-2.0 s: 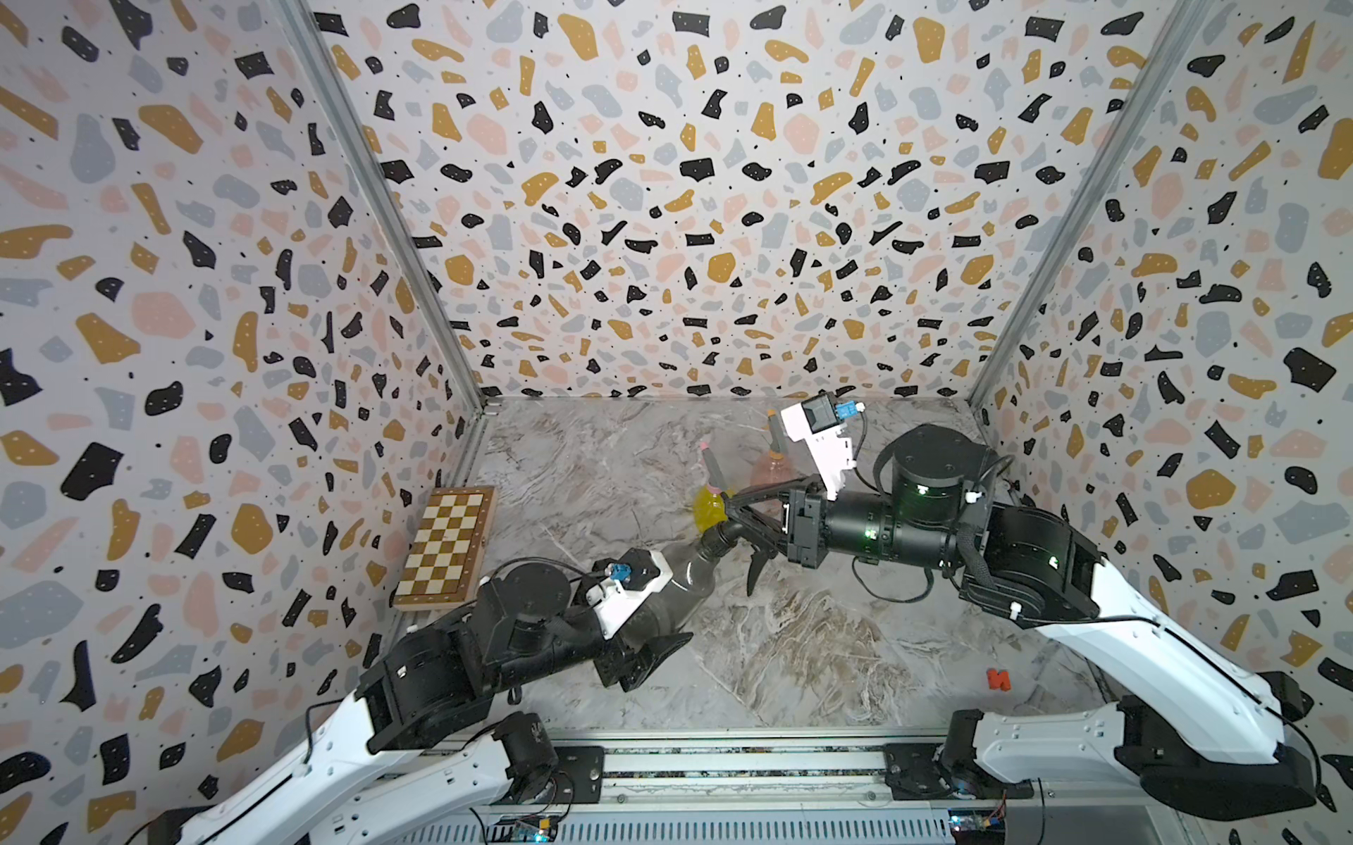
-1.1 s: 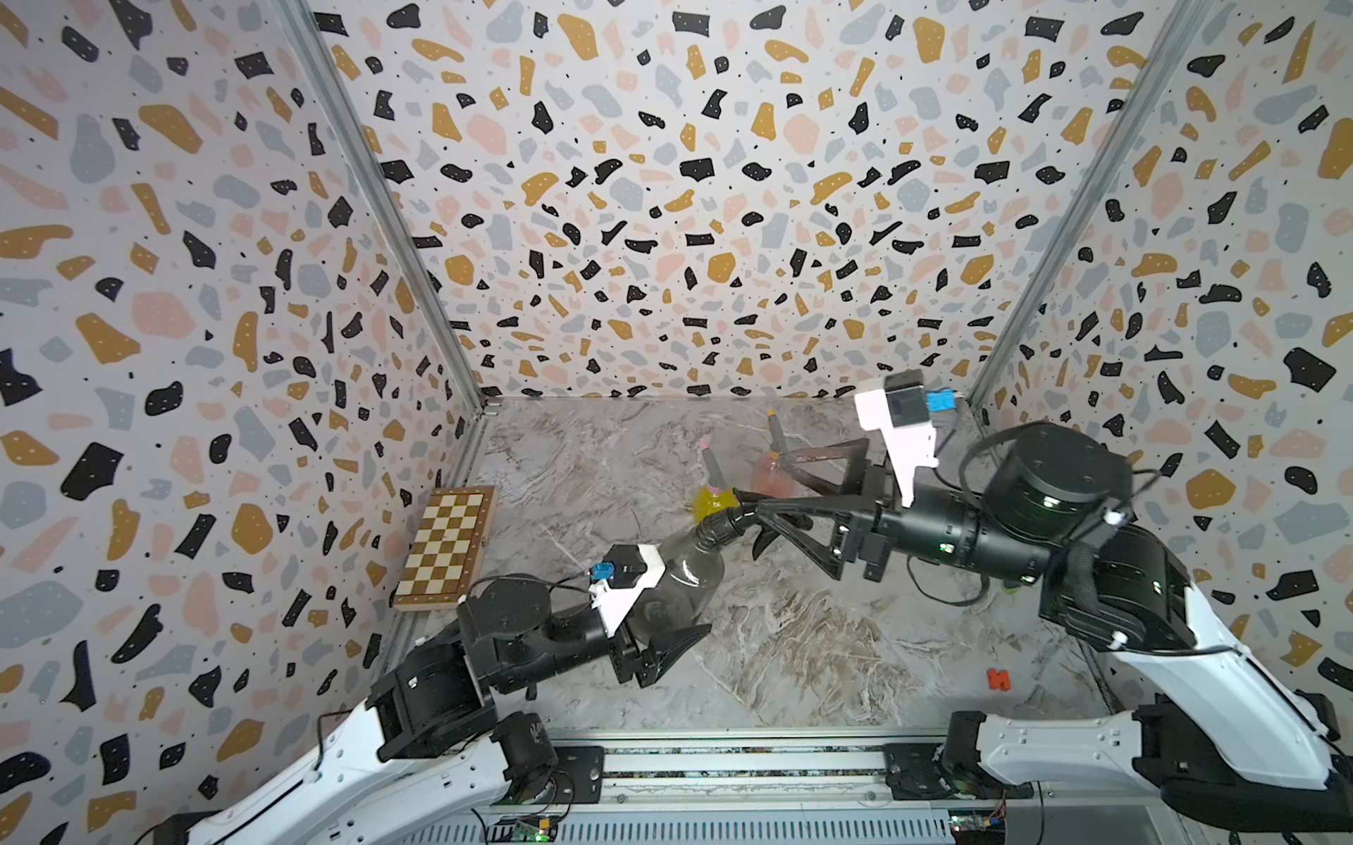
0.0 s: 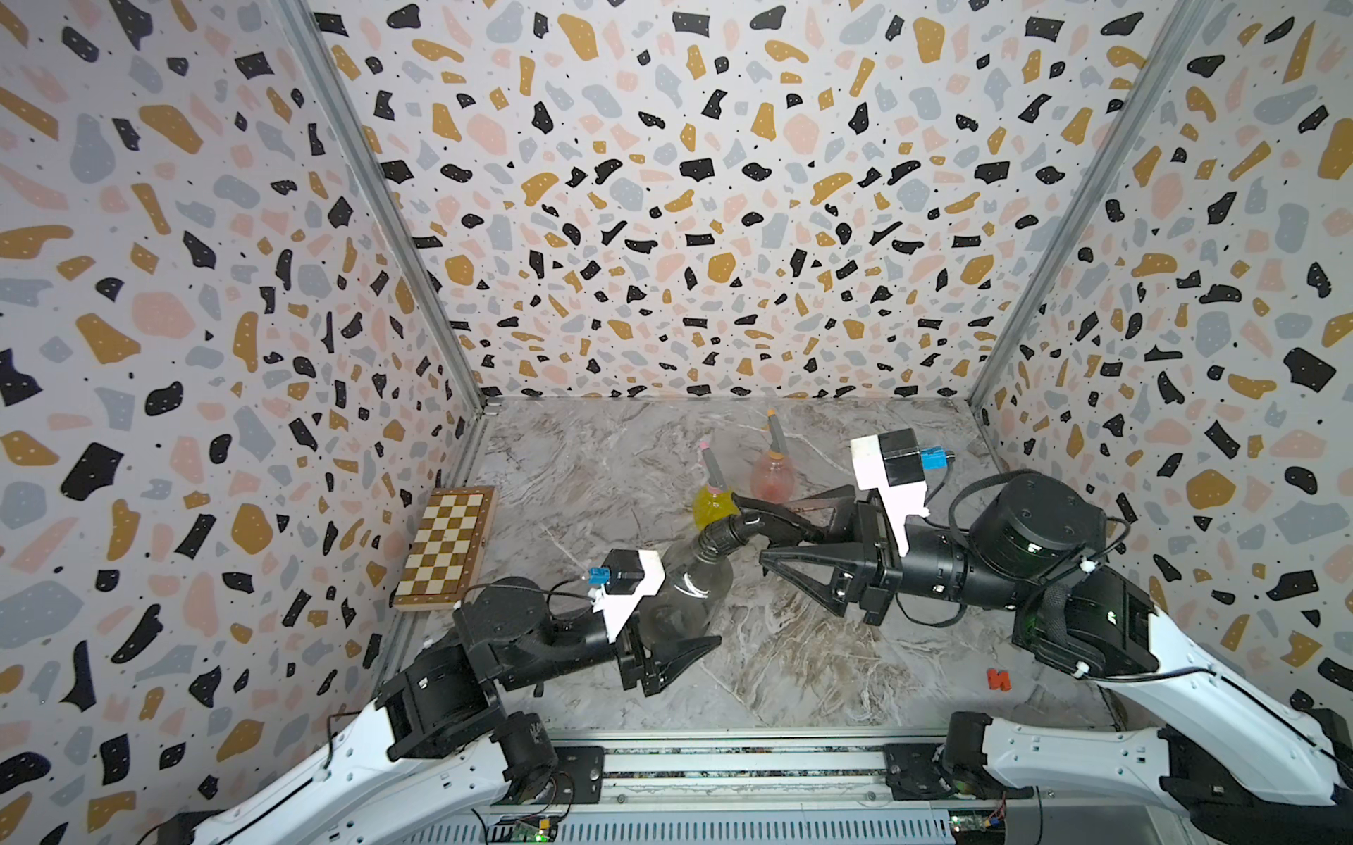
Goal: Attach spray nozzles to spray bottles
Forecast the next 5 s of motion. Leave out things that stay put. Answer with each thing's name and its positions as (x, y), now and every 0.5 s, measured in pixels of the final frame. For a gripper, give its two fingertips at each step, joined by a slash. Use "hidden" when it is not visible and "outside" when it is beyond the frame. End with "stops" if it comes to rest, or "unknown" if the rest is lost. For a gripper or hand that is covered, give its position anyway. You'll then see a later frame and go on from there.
grey translucent bottle: (687, 591) (689, 596) (689, 604) (687, 580) (689, 572) (692, 568) (695, 565) (697, 554) (688, 545) (672, 548) (674, 583)
black spray nozzle: (759, 528) (757, 532) (761, 543) (752, 518) (746, 510) (739, 505) (737, 500) (738, 480) (728, 461) (706, 461) (701, 500)
robot's left gripper: (697, 575)/(720, 639) (697, 580)/(719, 644) (690, 591)/(711, 655) (685, 567)/(716, 623) (672, 552)/(712, 597) (673, 550)/(716, 590) (686, 545)/(729, 587) (688, 536)/(732, 578) (678, 526)/(723, 567) (662, 523)/(707, 569) (687, 556)/(719, 614)
robot's right gripper: (761, 553)/(765, 513) (750, 526)/(752, 517) (748, 546)/(749, 537) (734, 529)/(738, 522) (723, 507)/(729, 504) (724, 500)/(733, 498) (685, 543)/(713, 527) (688, 568)/(716, 536) (693, 654)/(709, 600) (724, 681)/(734, 619) (771, 630)/(784, 557)

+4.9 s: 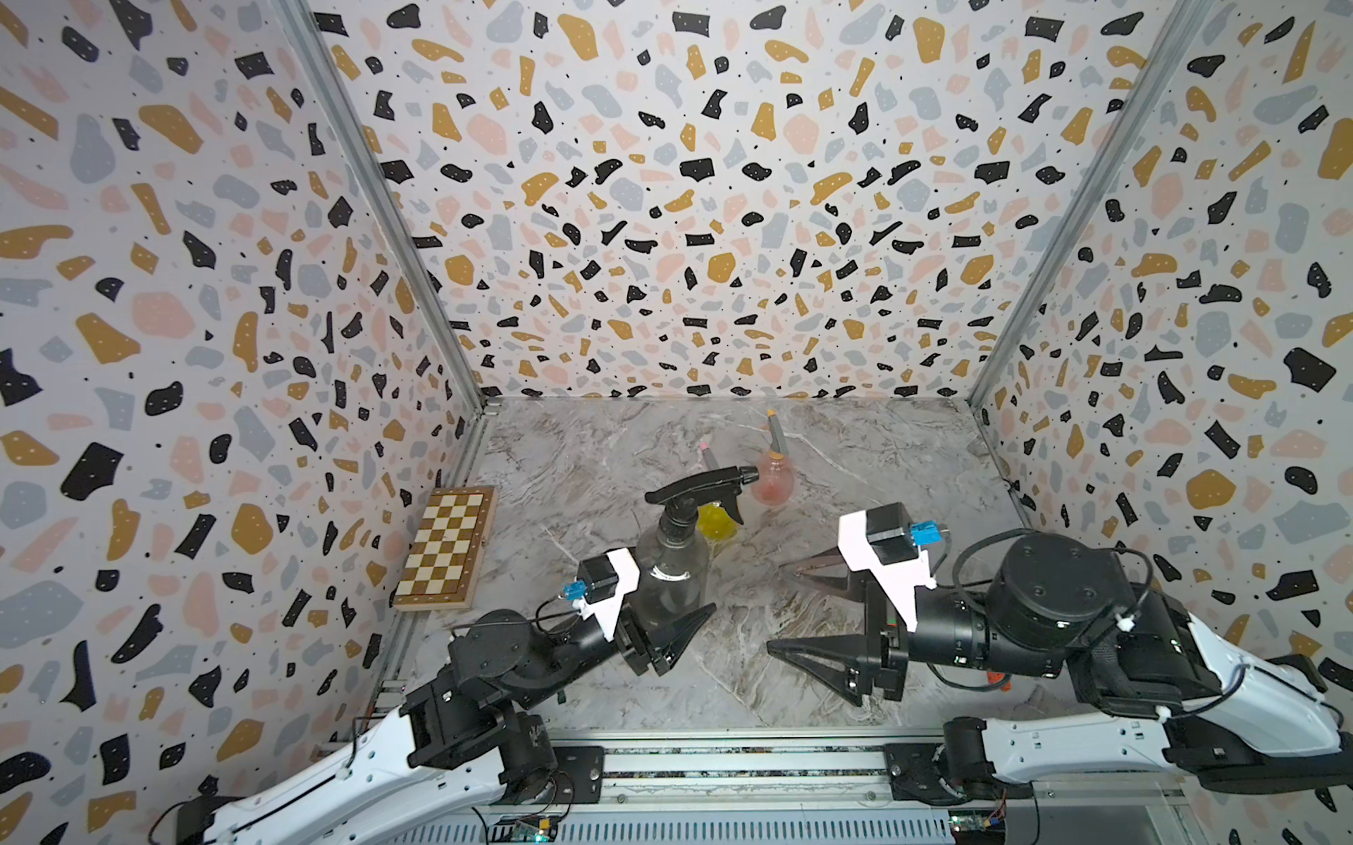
grey translucent bottle: (670, 579) (690, 599) (700, 613) (694, 620) (693, 618) (697, 611) (698, 620) (699, 637) (703, 651) stops
black spray nozzle: (698, 496) (715, 515) (718, 535) (694, 556) (686, 551) (698, 539) (704, 560) (711, 587) (723, 598) (725, 596) (720, 586)
robot's left gripper: (679, 548)/(714, 604) (709, 574)/(732, 638) (723, 574)/(743, 639) (721, 575)/(741, 639) (719, 574)/(740, 637) (719, 574)/(741, 636) (719, 579)/(739, 644) (737, 615)/(736, 695) (748, 629)/(740, 708) stops
robot's right gripper: (767, 645)/(778, 574) (738, 597)/(764, 518) (697, 586)/(723, 515) (670, 619)/(696, 549) (688, 591)/(712, 547) (713, 570)/(738, 533) (733, 575)/(761, 529) (786, 628)/(784, 555) (754, 624)/(741, 555) (734, 624)/(721, 569) (732, 619)/(719, 574)

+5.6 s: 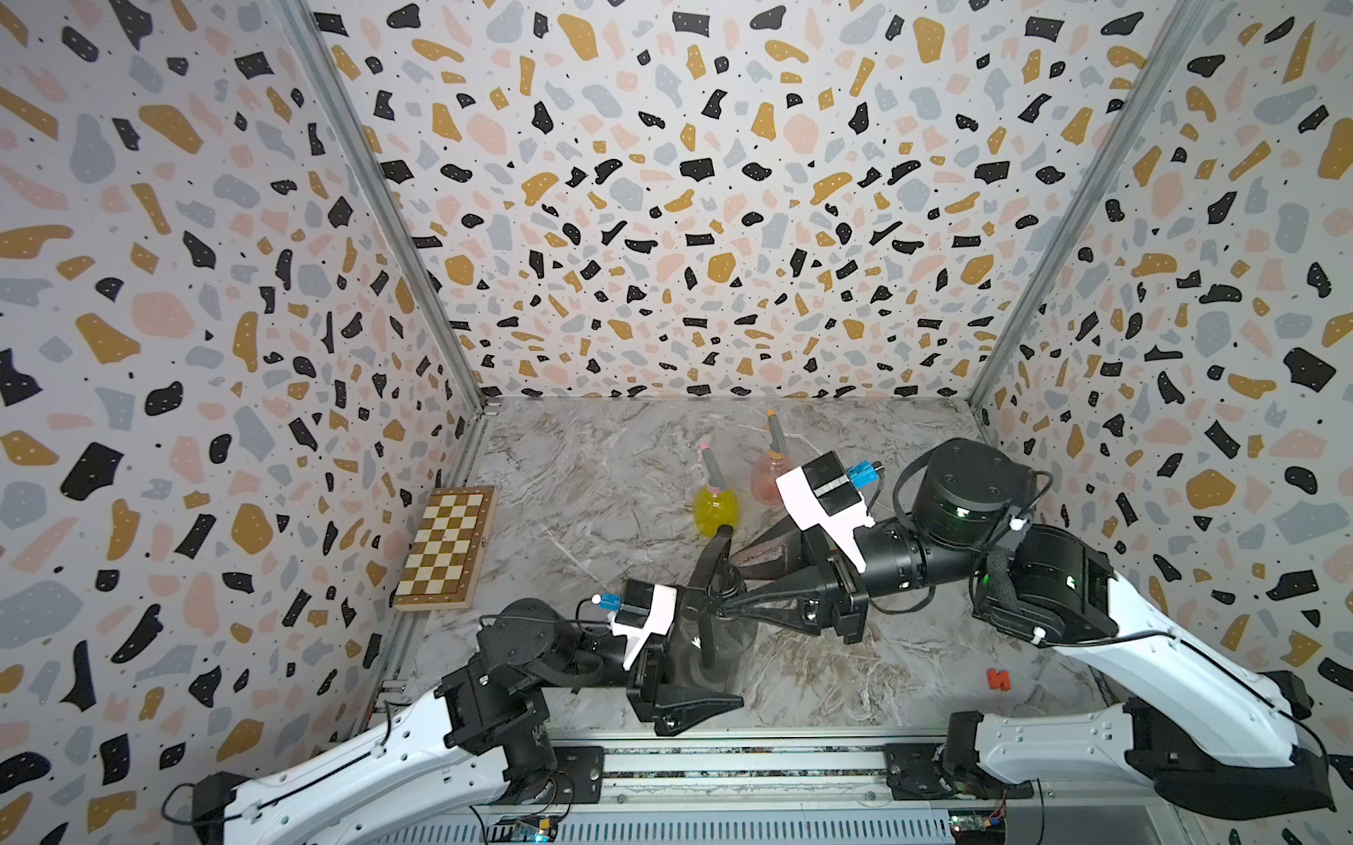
grey translucent bottle: (708, 640) (704, 627) (702, 625) (704, 625) (702, 625) (703, 624) (707, 619) (709, 612) (703, 596) (697, 580) (689, 559)
black spray nozzle: (715, 575) (717, 549) (722, 550) (725, 554) (717, 556) (718, 553) (727, 531) (733, 510) (730, 495) (728, 480) (715, 465)
robot's left gripper: (742, 617)/(741, 694) (729, 592)/(741, 664) (730, 594)/(740, 670) (730, 594)/(739, 672) (724, 592)/(733, 673) (725, 592)/(735, 671) (725, 591)/(737, 667) (726, 581)/(743, 651) (713, 564)/(739, 628) (692, 556)/(727, 609) (673, 539)/(717, 579)
robot's right gripper: (722, 612)/(715, 580) (711, 590)/(716, 562) (712, 592)/(720, 559) (709, 605)/(721, 562) (733, 640)/(745, 563) (725, 578)/(737, 505) (709, 567)/(714, 530) (713, 552)/(718, 526) (707, 533)/(716, 509) (695, 517)/(710, 502) (684, 477)/(702, 474)

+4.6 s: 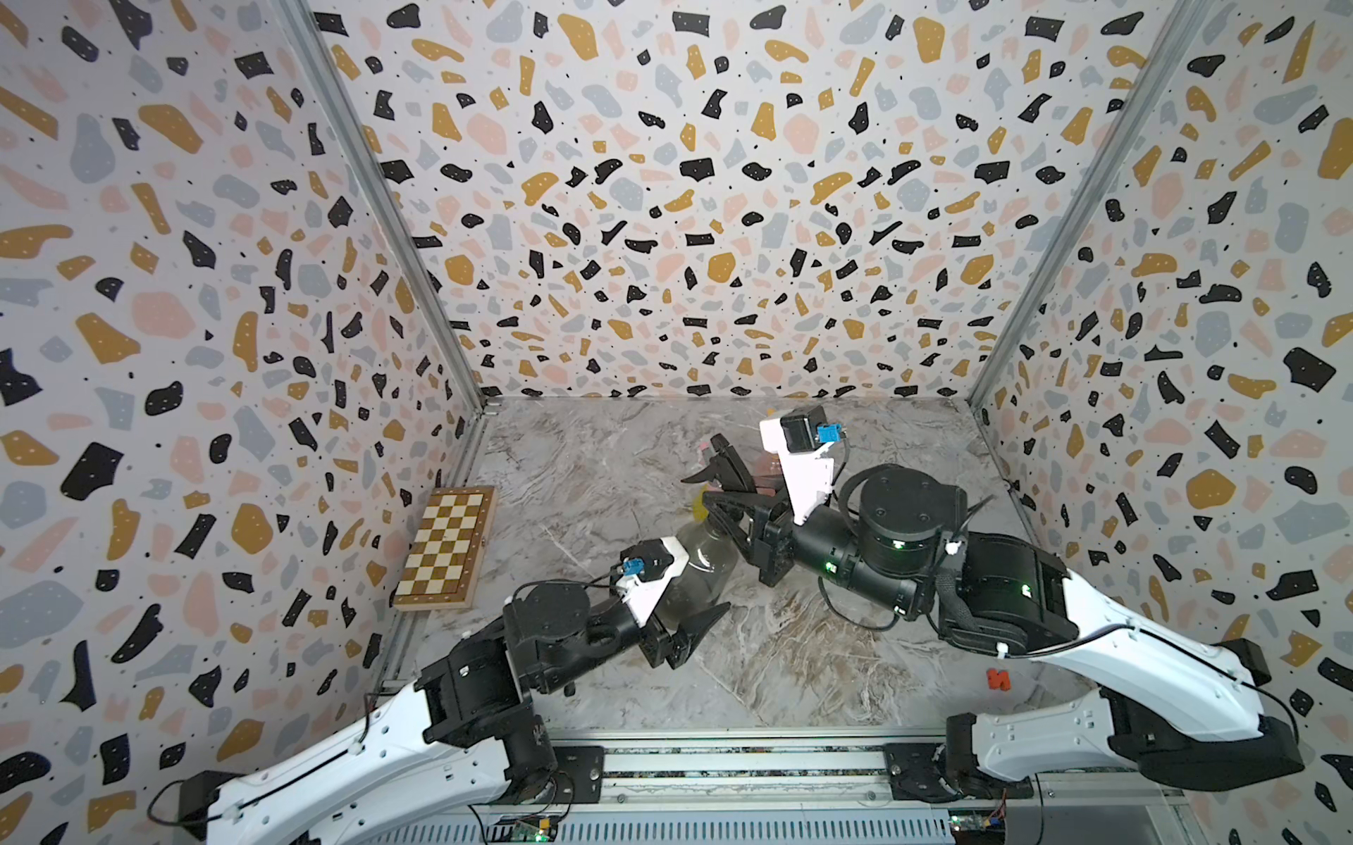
grey translucent bottle: (696, 577) (688, 555) (687, 552) (691, 555) (696, 596) (696, 579) (708, 604) (708, 605) (706, 599) (696, 570) (699, 592)
black spray nozzle: (727, 477) (711, 462) (711, 464) (720, 466) (723, 520) (696, 494) (729, 513) (728, 515) (724, 507) (710, 473) (720, 499)
robot's left gripper: (689, 551)/(727, 600) (673, 538)/(717, 577) (675, 520)/(722, 557) (692, 529)/(733, 576) (710, 563)/(736, 628) (705, 551)/(736, 609) (722, 573)/(743, 639) (724, 578)/(742, 646) (722, 575)/(742, 641) (704, 543)/(738, 597) (709, 564)/(733, 629)
robot's right gripper: (696, 508)/(712, 496) (685, 473)/(704, 470) (663, 538)/(701, 512) (775, 575)/(797, 520) (733, 571)/(754, 509) (730, 695)/(730, 614) (756, 583)/(764, 521) (729, 591)/(728, 540) (717, 569)/(718, 543) (683, 527)/(702, 512) (738, 563)/(754, 516)

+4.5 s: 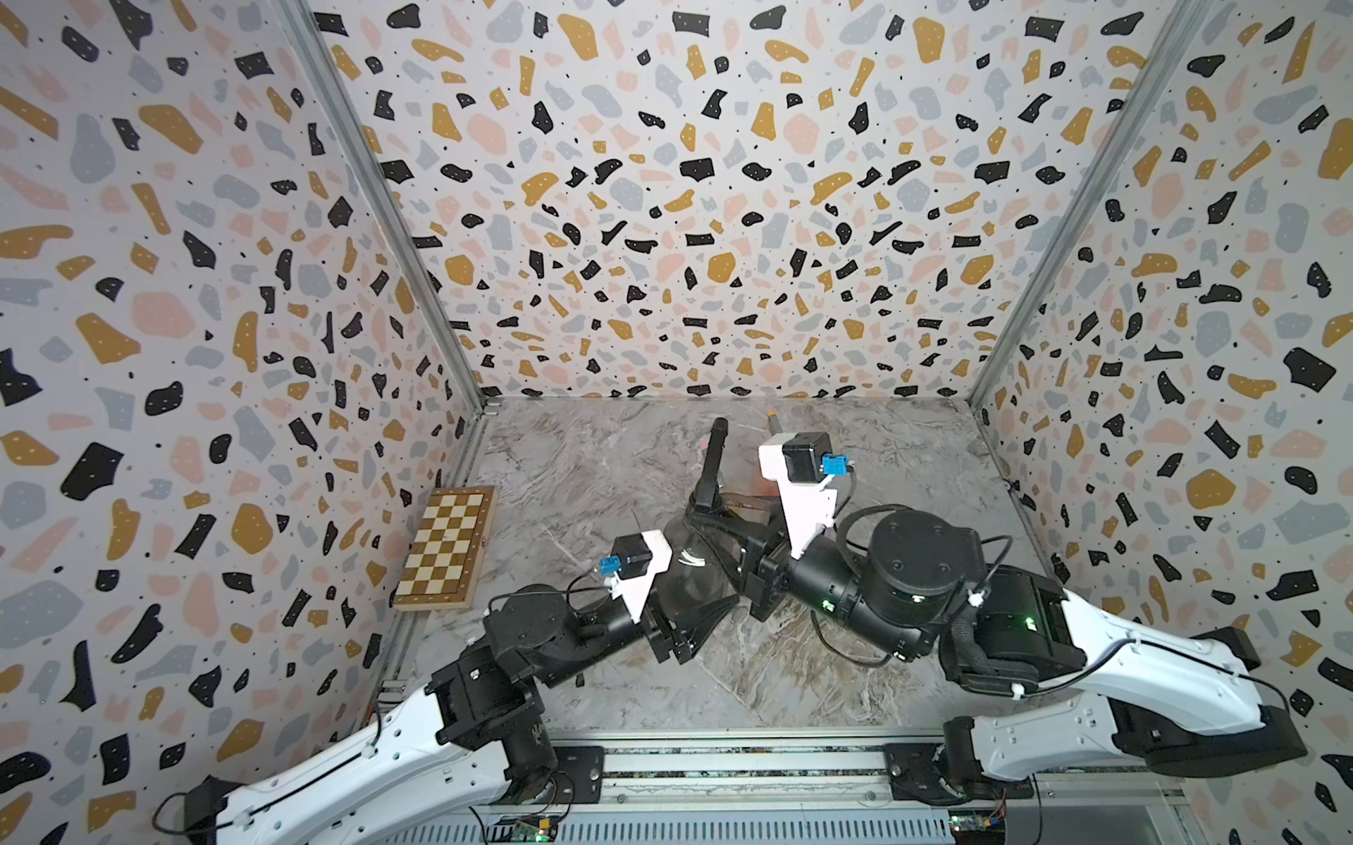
grey translucent bottle: (696, 570) (699, 592) (703, 614) (706, 636) (697, 600) (696, 566) (697, 582) (696, 626) (697, 618) (699, 614) (704, 640)
black spray nozzle: (710, 473) (720, 499) (730, 525) (740, 551) (710, 494) (706, 466) (713, 485) (723, 549) (729, 555) (732, 560) (736, 600)
robot's left gripper: (704, 543)/(738, 597) (709, 564)/(733, 629) (732, 601)/(739, 676) (738, 606)/(742, 681) (717, 563)/(739, 629) (698, 533)/(737, 579) (705, 548)/(736, 606) (732, 616)/(732, 695) (719, 585)/(733, 657) (719, 575)/(738, 643) (741, 617)/(738, 696)
robot's right gripper: (684, 527)/(702, 512) (738, 563)/(754, 516) (727, 612)/(720, 553) (724, 607)/(717, 572) (683, 558)/(692, 533) (679, 506)/(702, 495) (722, 600)/(744, 536) (769, 601)/(756, 523) (749, 682)/(734, 600) (760, 724)/(744, 639) (771, 646)/(756, 574)

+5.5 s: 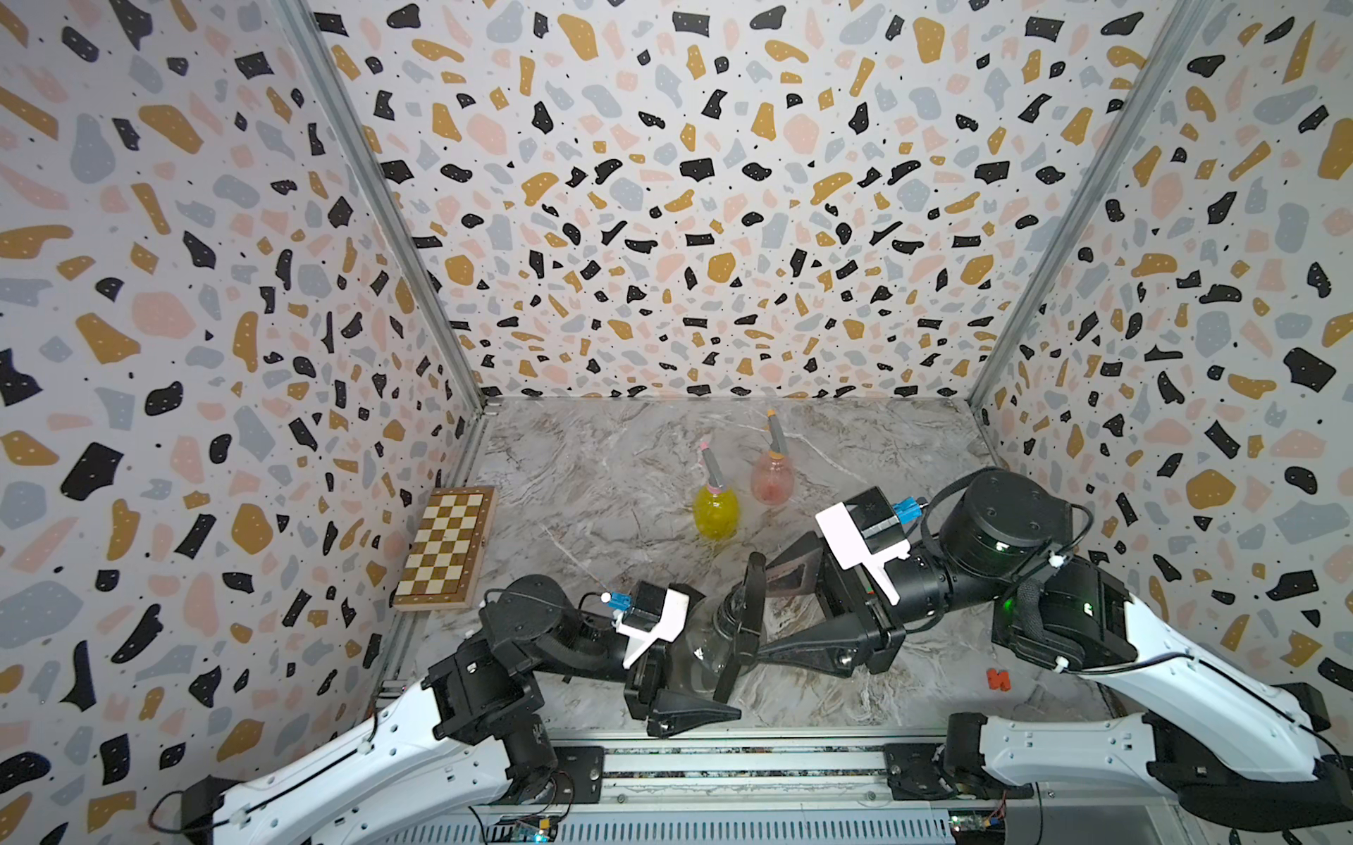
grey translucent bottle: (708, 653) (708, 644) (689, 591) (694, 561) (708, 580) (717, 637) (716, 636) (713, 615) (718, 594) (726, 572) (731, 556)
black spray nozzle: (742, 619) (738, 611) (696, 539) (697, 484) (721, 512) (743, 568) (753, 564) (733, 541) (743, 526) (760, 512) (774, 501)
robot's left gripper: (749, 625)/(741, 706) (748, 620)/(743, 699) (719, 547)/(743, 615) (708, 522)/(747, 571) (720, 551)/(747, 611) (747, 605)/(750, 681) (746, 609)/(749, 683) (734, 585)/(749, 653) (719, 558)/(747, 614) (698, 532)/(737, 579) (701, 525)/(750, 560)
robot's right gripper: (753, 657)/(734, 599) (737, 630)/(728, 595) (688, 565)/(695, 539) (637, 624)/(648, 610) (794, 627)/(798, 560) (750, 620)/(745, 560) (728, 604)/(725, 573) (711, 576)/(713, 547) (693, 530)/(706, 511) (731, 563)/(761, 527) (755, 468)/(785, 454)

